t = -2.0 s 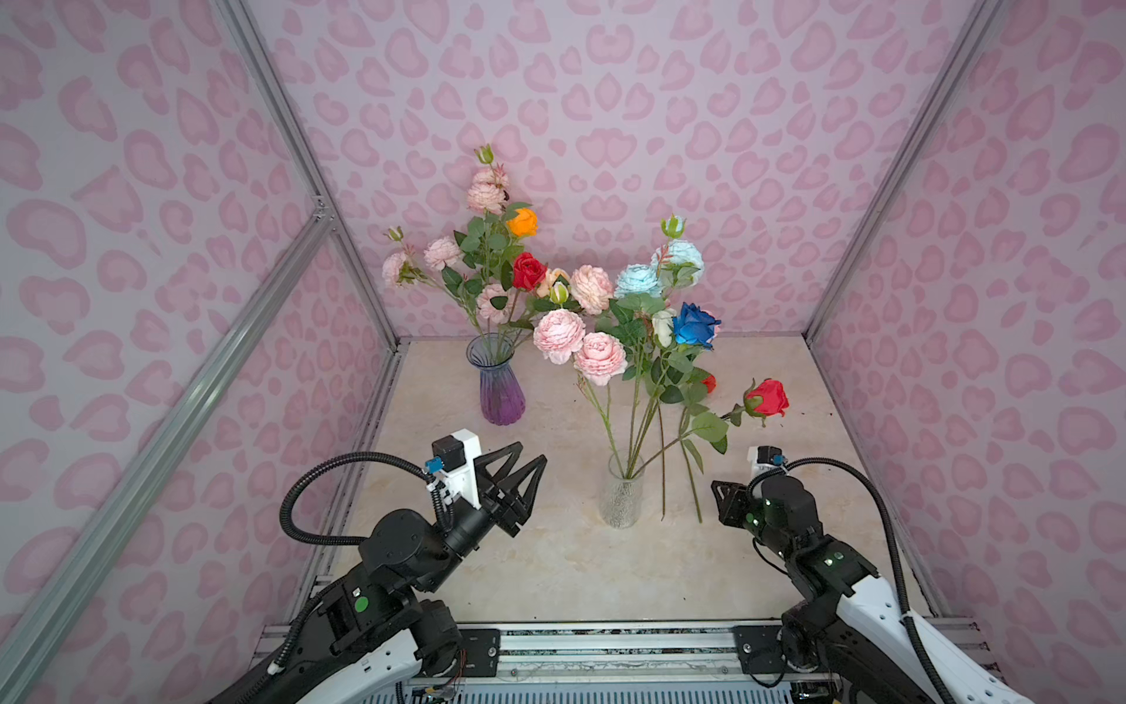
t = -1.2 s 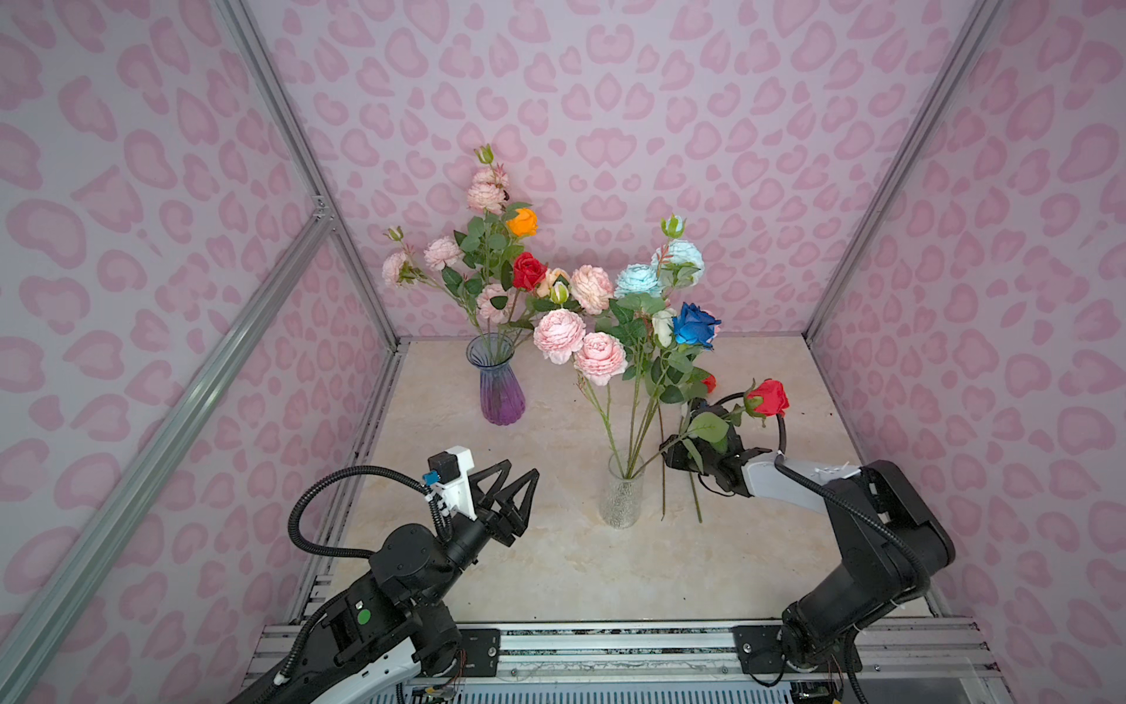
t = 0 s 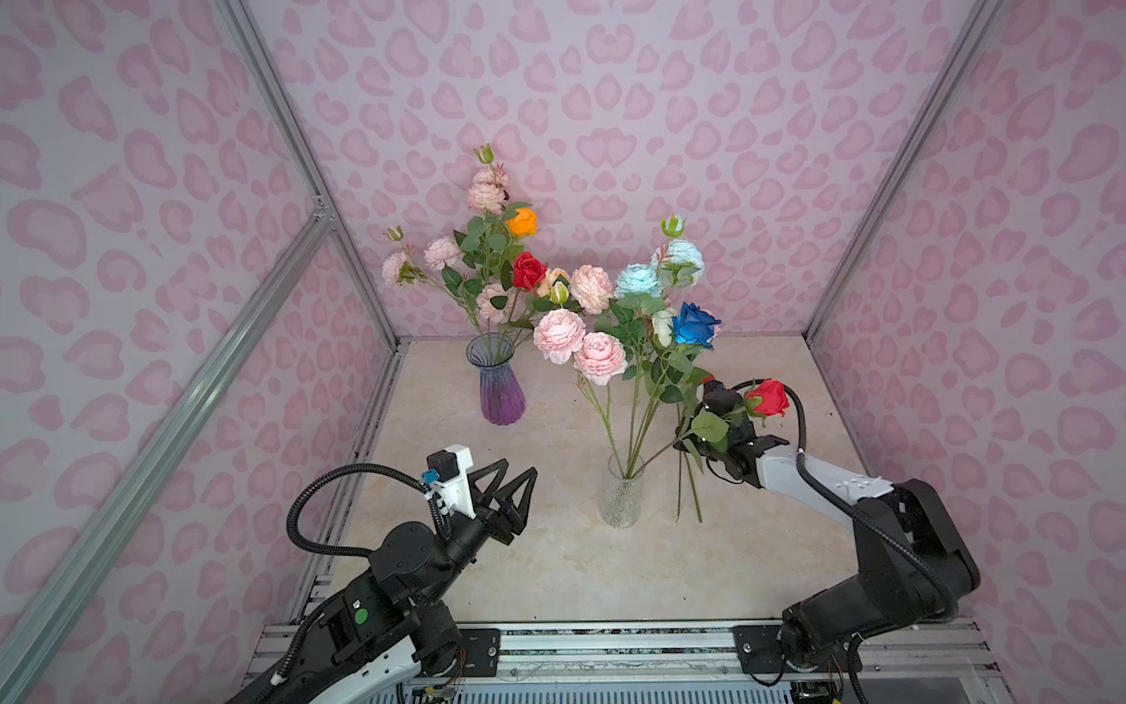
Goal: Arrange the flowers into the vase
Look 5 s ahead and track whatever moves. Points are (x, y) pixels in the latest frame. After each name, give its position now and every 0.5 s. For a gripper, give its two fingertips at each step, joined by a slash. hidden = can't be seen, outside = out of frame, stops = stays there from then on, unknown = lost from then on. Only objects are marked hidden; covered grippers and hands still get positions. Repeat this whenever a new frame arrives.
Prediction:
white rose with stem: (683, 417) (755, 391) (829, 368) (834, 345) (777, 340) (737, 332) (684, 328) (654, 347) (650, 356) (648, 383) (644, 428)
robot's left gripper: (508, 462)/(535, 470) (526, 445)/(554, 454) (552, 419)/(581, 429) (629, 383)/(654, 404) (716, 349)/(742, 374) (757, 358)/(759, 359) (701, 331)/(703, 333) (661, 355)/(663, 356) (658, 347)/(660, 349) (658, 380)/(660, 382) (630, 392)/(652, 408)
robot's right gripper: (678, 430)/(679, 430) (749, 426)/(750, 426) (802, 428)/(803, 428) (800, 427)/(801, 426) (768, 410)/(769, 410) (725, 424)/(725, 423) (747, 442)/(768, 423) (748, 441)/(774, 427) (747, 439)/(774, 426) (750, 441)/(778, 429) (762, 434)/(798, 429)

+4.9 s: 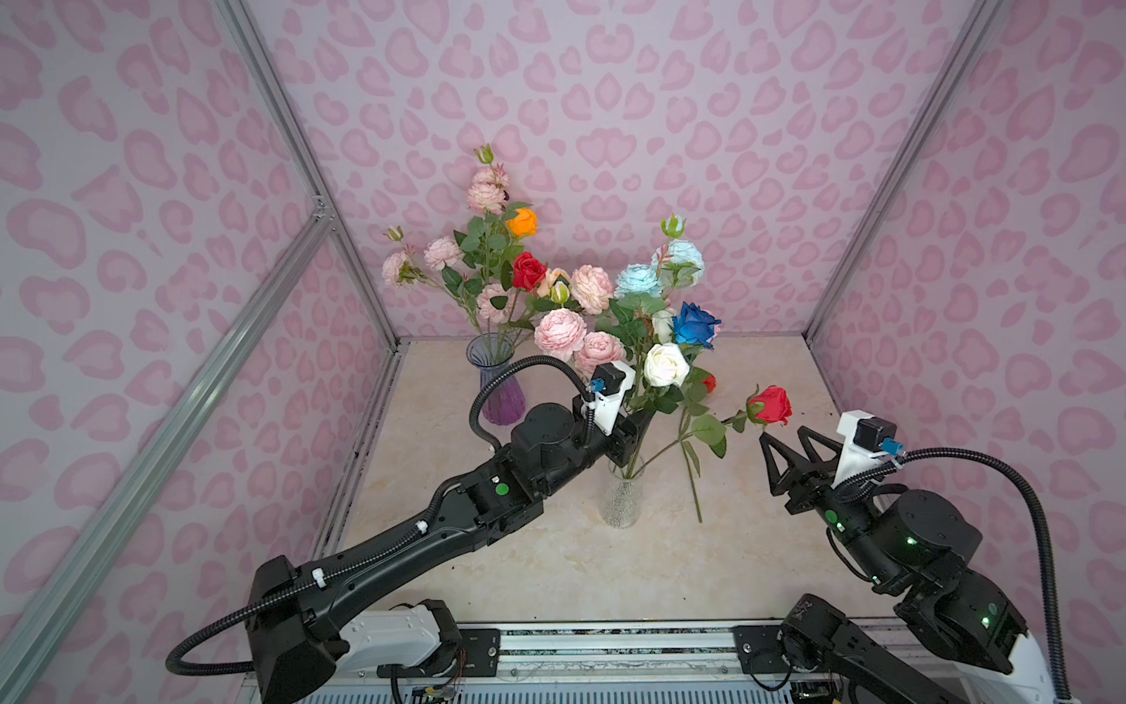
white rose with stem: (642, 424) (653, 444) (677, 454) stops
orange-red rose with thick stem: (691, 440) (691, 440) (691, 440) (691, 440) (691, 440) (691, 440) (706, 449) (762, 440) (829, 405) (831, 383) (808, 363)
robot's left gripper: (636, 388)/(657, 405) (609, 409)/(644, 435) (599, 418)/(633, 444) (580, 423)/(613, 450) (540, 444)/(572, 469) (532, 454)/(564, 477) (530, 454)/(562, 477) (531, 443)/(564, 466) (540, 423)/(574, 449) (561, 406)/(593, 436) (650, 354)/(679, 389)
robot's right gripper: (761, 435)/(796, 429) (759, 432)/(798, 432) (765, 458)/(777, 459) (730, 474)/(744, 477) (690, 452)/(706, 456) (676, 439)/(686, 440) (695, 446)/(696, 446) (749, 434)/(750, 434) (806, 422)/(807, 422) (825, 415)/(826, 414) (797, 380)/(797, 380)

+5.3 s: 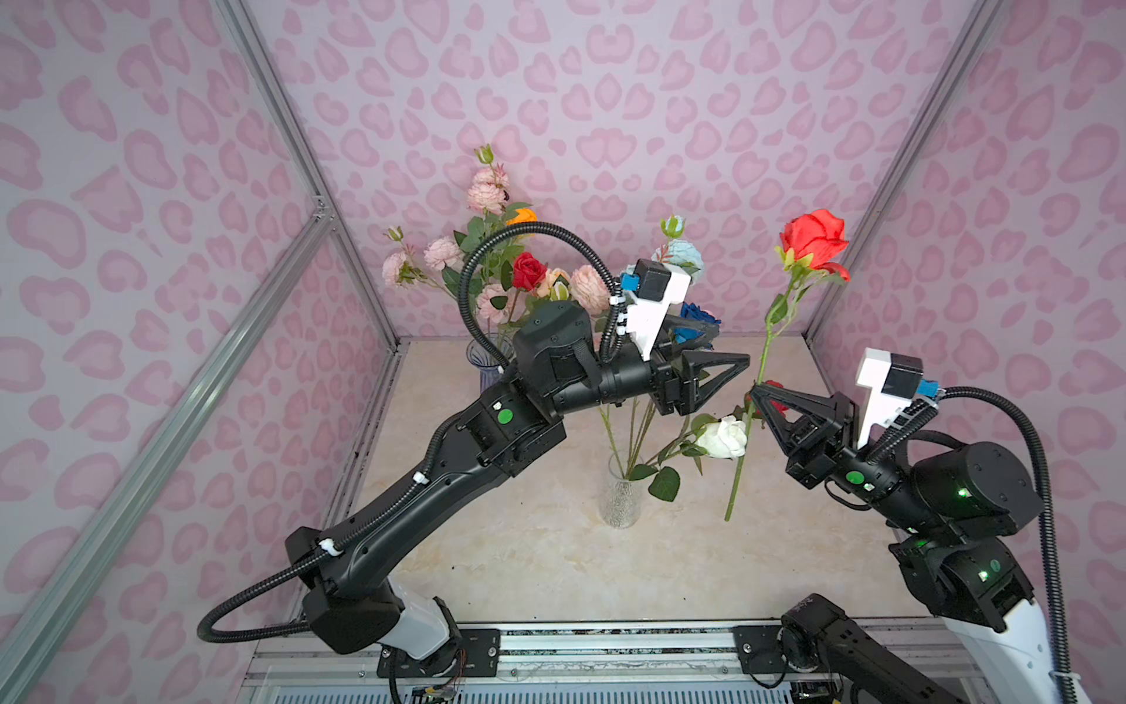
orange-red rose with thick stem: (771, 354) (743, 339) (715, 323) (688, 308) (643, 338) (647, 375) (643, 407) (636, 424) (630, 438) stops
robot's left gripper: (719, 331)/(747, 361) (747, 360)/(749, 362) (752, 339)/(754, 341) (707, 299)/(709, 301) (648, 344)/(650, 347) (652, 372)/(654, 374) (648, 409)/(650, 411) (623, 409)/(652, 428) (607, 415)/(650, 445) (552, 392)/(601, 426) (430, 393)/(496, 403)
robot's right gripper: (752, 386)/(752, 386) (723, 402)/(723, 401) (742, 421)/(762, 398) (768, 429)/(790, 407) (767, 432)/(791, 413) (769, 434)/(794, 416) (770, 433)/(795, 416) (758, 429)/(784, 413) (755, 429)/(781, 413) (782, 374)/(829, 366) (829, 323)/(910, 330)

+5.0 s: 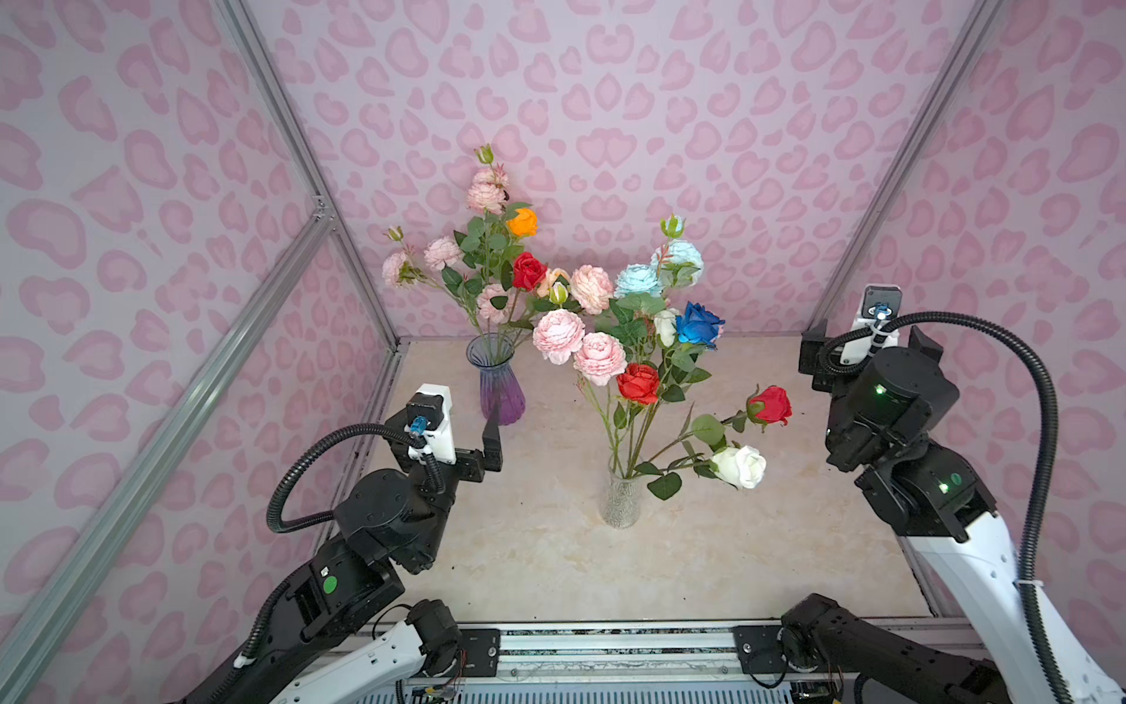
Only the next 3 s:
robot's left gripper: (430, 393)/(497, 403) (396, 423)/(450, 412) (410, 464)/(456, 451) (422, 444)/(466, 435) (432, 431)/(475, 426) stops
robot's right gripper: (829, 323)/(910, 330) (814, 379)/(876, 386) (753, 435)/(800, 436) (735, 436)/(780, 435) (749, 422)/(795, 430) stops

